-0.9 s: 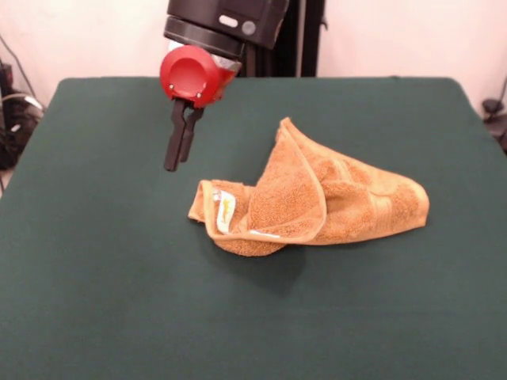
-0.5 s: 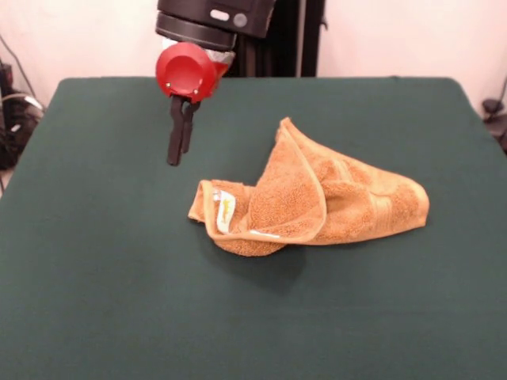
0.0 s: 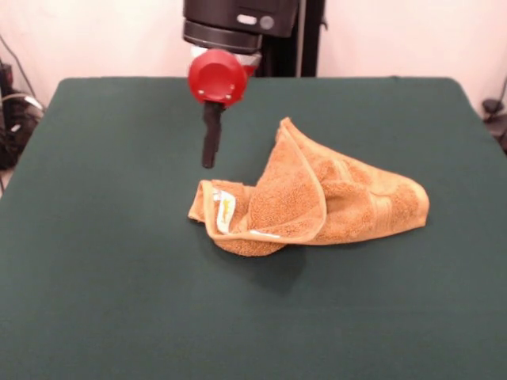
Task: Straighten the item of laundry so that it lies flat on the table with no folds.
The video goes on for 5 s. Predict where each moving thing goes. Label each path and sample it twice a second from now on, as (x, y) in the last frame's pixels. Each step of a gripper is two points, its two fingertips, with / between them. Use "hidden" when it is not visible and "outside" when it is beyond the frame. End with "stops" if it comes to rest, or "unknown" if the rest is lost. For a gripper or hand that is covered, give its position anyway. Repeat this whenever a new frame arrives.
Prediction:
gripper: (217, 164)/(220, 152) (254, 172)/(253, 161) (276, 195)/(274, 184) (294, 224)/(291, 211) (307, 233)/(305, 218) (328, 229)/(324, 212) (313, 216)/(313, 216) (299, 204)/(299, 204) (292, 182)/(290, 174) (293, 177)/(288, 162) (282, 185)/(279, 170)

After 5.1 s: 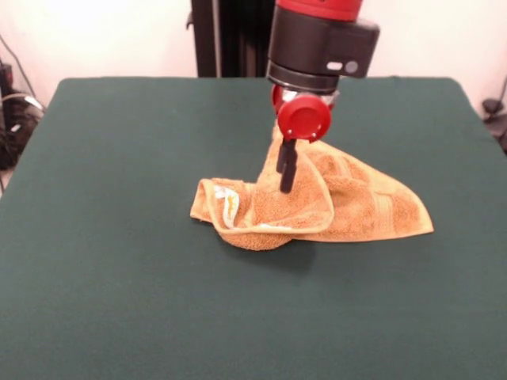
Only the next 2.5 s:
gripper: (280, 188)/(278, 173) (279, 208)/(276, 193) (285, 229)/(281, 213) (290, 240)/(286, 225) (289, 239)/(288, 237) (292, 245)/(292, 245)

